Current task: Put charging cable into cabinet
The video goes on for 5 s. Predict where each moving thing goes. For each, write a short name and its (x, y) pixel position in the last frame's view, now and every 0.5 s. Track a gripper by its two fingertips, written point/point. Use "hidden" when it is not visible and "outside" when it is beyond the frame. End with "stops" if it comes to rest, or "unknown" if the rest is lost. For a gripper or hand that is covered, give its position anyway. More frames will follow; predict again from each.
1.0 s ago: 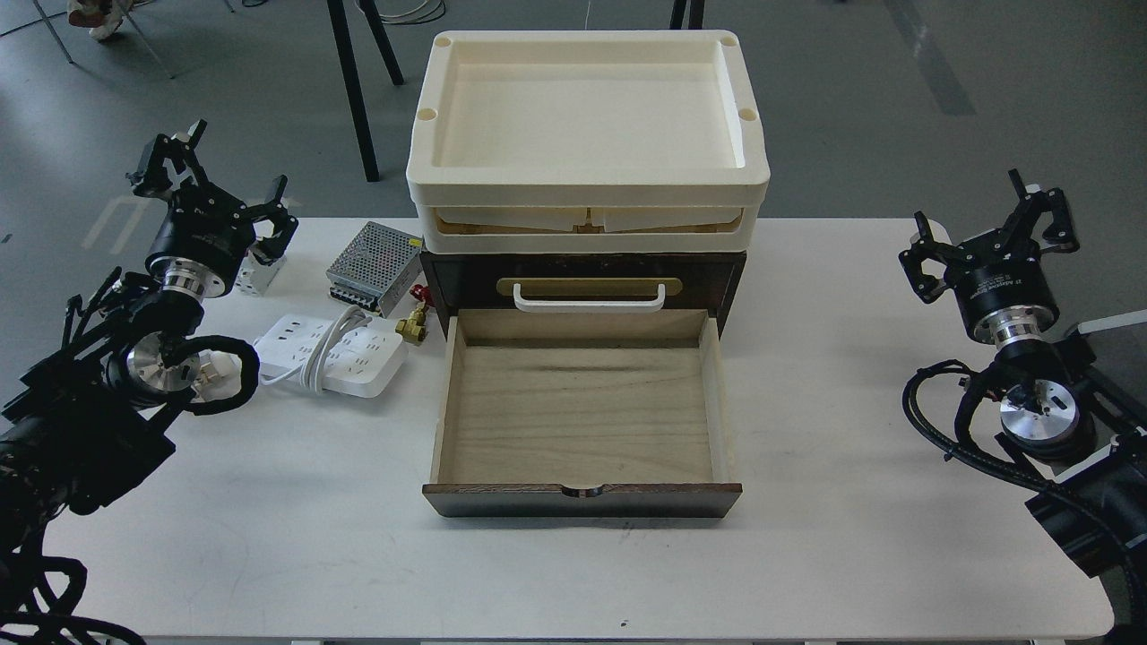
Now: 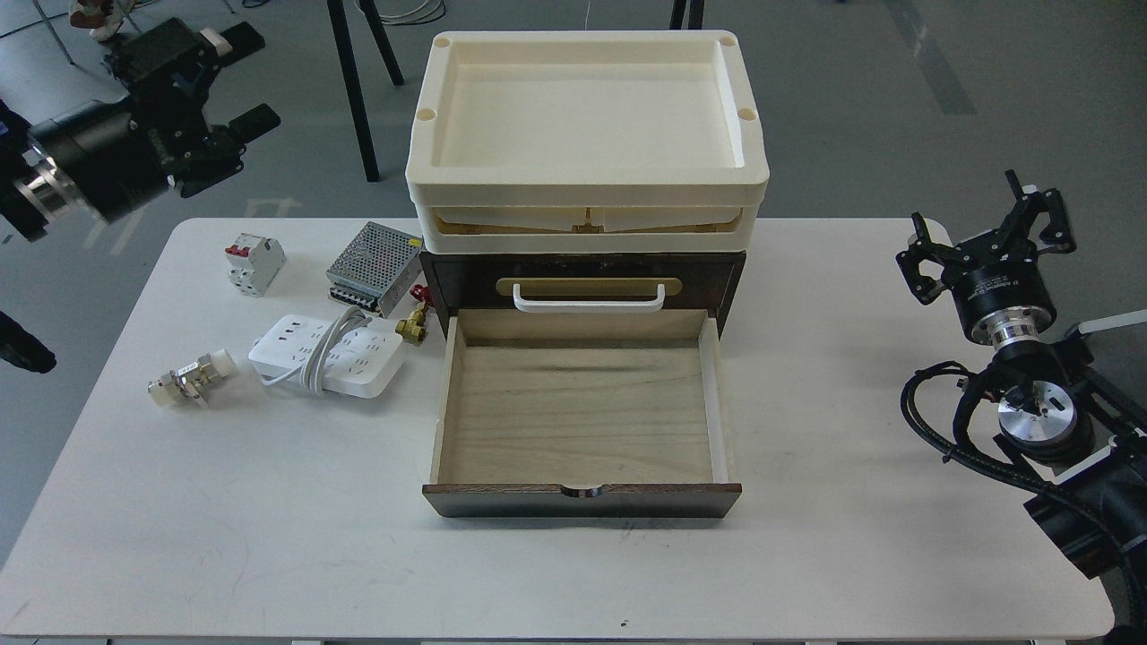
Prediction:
white power strip with coiled cable: (328, 353) (328, 353) (328, 353) (328, 350) (274, 276) (308, 53) (551, 145) (693, 360) (601, 420) (580, 412) (570, 421)
robot's left gripper: (255, 64)/(270, 134) (331, 287)/(281, 257) (339, 337)/(306, 319) (328, 337)/(328, 337) (265, 262)/(265, 262) (232, 14)/(232, 14) (530, 110)/(530, 110) (709, 330)/(709, 330) (576, 409)/(576, 409) (565, 391)/(562, 385) (580, 409)/(550, 349)

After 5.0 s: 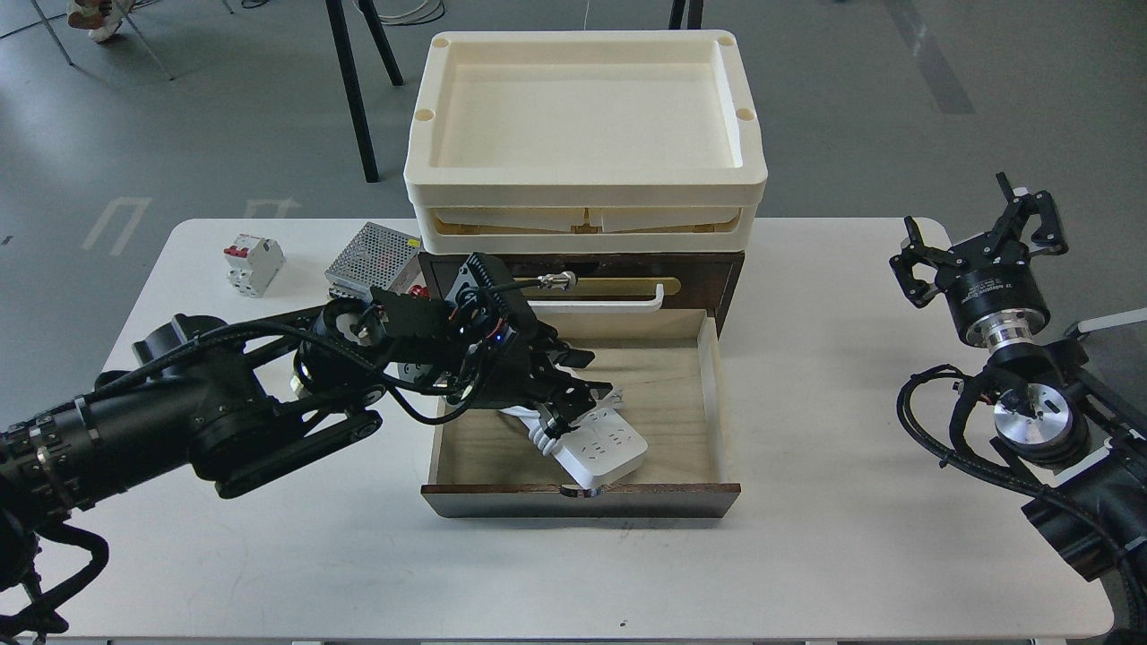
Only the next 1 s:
robot's left gripper: (584, 407)/(552, 346) (691, 169)/(652, 158) outside

